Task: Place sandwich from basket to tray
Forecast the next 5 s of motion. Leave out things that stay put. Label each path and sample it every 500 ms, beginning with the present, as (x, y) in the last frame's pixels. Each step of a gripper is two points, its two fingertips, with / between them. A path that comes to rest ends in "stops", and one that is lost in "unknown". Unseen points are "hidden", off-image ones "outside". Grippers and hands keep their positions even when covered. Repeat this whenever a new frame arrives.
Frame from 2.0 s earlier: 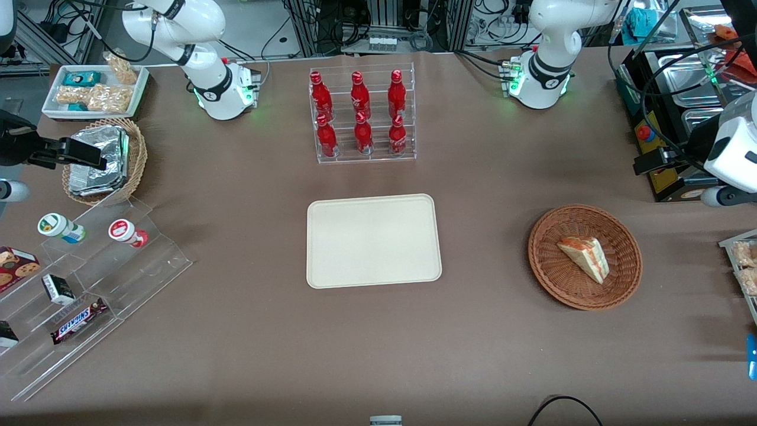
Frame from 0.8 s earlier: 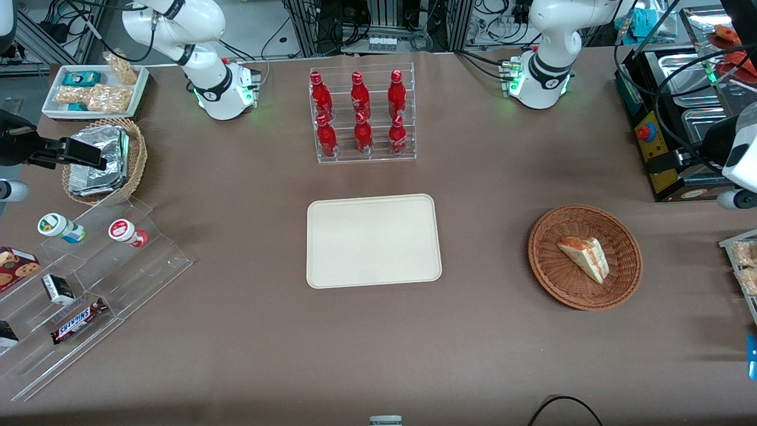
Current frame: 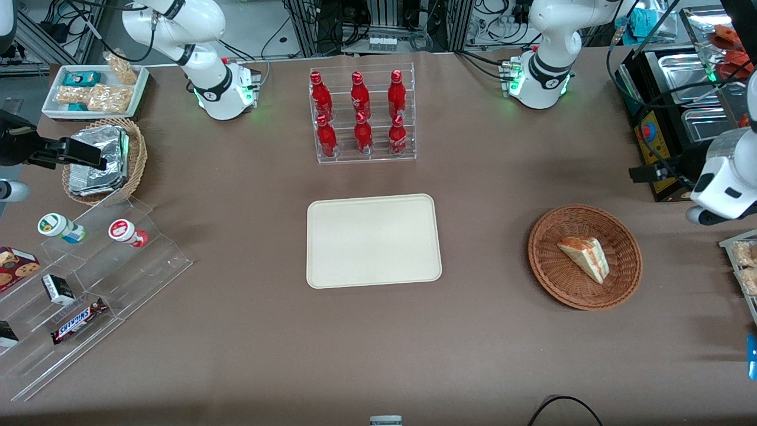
wedge sandwich: (587, 257) (587, 257) (587, 257) (587, 257) (587, 257) (587, 257) (587, 258) (585, 262) (549, 252) (473, 245) (405, 233)
gripper: (631, 175)/(674, 162) (619, 221)/(653, 204) (601, 243)/(629, 224) (600, 259)/(622, 235) (588, 264)/(610, 241) (573, 261)/(594, 240) (576, 255)/(587, 244) (581, 255)/(586, 251) (545, 243)/(552, 240) (467, 227)/(473, 226) (402, 218)/(408, 217)

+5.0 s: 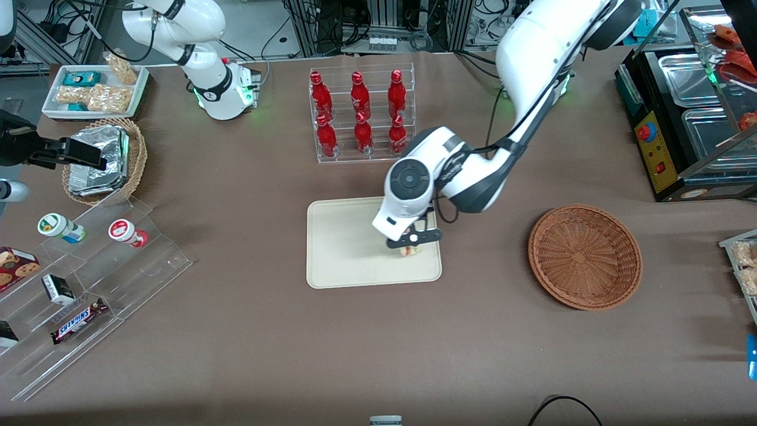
wedge sandwich: (406, 233) (388, 231) (375, 230) stops
gripper: (404, 218)/(410, 216) (382, 215)/(389, 214) (372, 218)/(380, 217) (364, 218)/(379, 216) (355, 221)/(385, 216) (382, 220)/(416, 212) (473, 203)/(513, 189) (588, 164)/(636, 149) (620, 138)/(670, 126) (620, 132)/(668, 121) (621, 131)/(673, 118)

